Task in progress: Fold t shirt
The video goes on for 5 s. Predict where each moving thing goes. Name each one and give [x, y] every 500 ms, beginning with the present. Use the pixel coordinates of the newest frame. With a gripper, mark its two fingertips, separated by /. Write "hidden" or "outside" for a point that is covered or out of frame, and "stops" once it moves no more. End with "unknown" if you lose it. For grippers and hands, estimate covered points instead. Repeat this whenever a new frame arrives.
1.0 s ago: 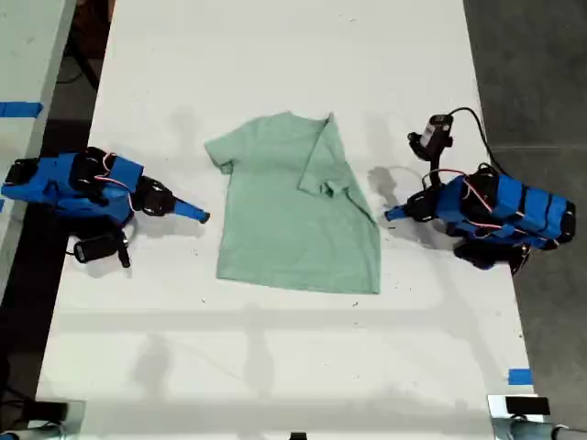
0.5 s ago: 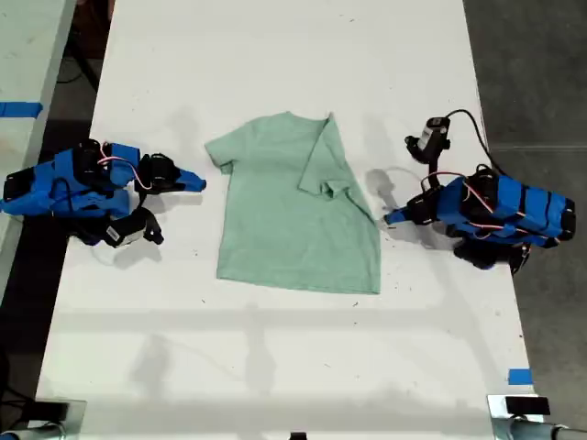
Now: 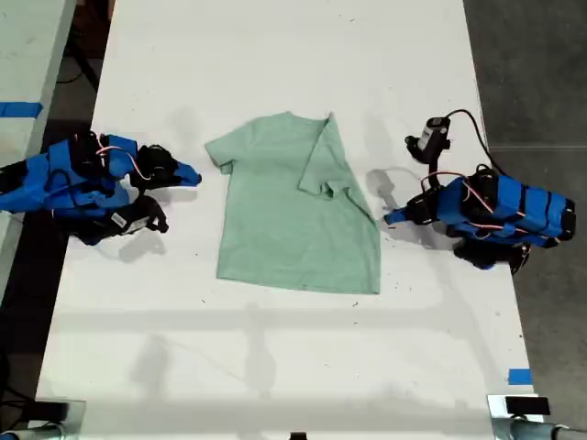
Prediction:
robot's left gripper: [199, 178]/[199, 178] [205, 123]/[214, 121] [214, 143]/[231, 139] [214, 147]/[214, 147] [261, 127]/[261, 127] [287, 182]/[297, 185] [255, 122]/[262, 121] [211, 172]/[212, 172] [203, 177]/[203, 177] stops

